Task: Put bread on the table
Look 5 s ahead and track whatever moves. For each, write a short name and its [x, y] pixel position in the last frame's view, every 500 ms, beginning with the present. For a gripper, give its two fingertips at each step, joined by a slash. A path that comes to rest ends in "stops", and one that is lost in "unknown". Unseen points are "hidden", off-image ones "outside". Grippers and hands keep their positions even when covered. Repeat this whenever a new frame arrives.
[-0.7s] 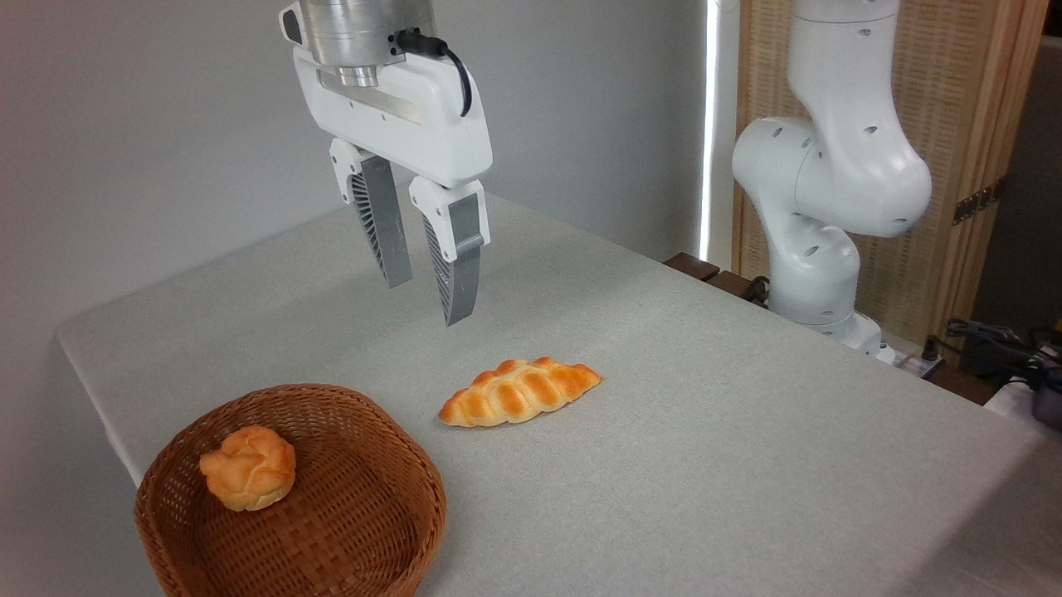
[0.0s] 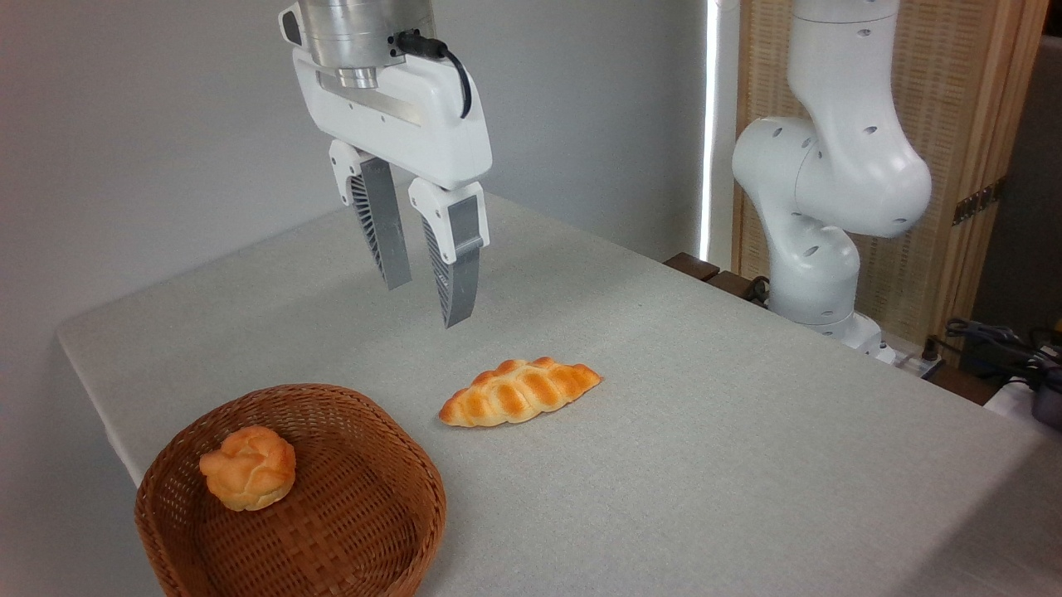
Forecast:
round bread bun: [249, 468] [249, 468] [249, 468] [249, 469] [250, 472] [247, 470] [295, 443] [430, 386] [529, 390] [555, 418] [559, 425]
robot gripper: [400, 285]/[458, 322] [329, 325]/[375, 367] [259, 364]/[292, 413] [238, 408]/[254, 457] [246, 441]/[250, 485] [243, 446]/[245, 480] [289, 420]/[292, 444] [417, 362]/[428, 386] [515, 369]/[527, 396] [541, 397]/[552, 427] [521, 384]/[539, 425]

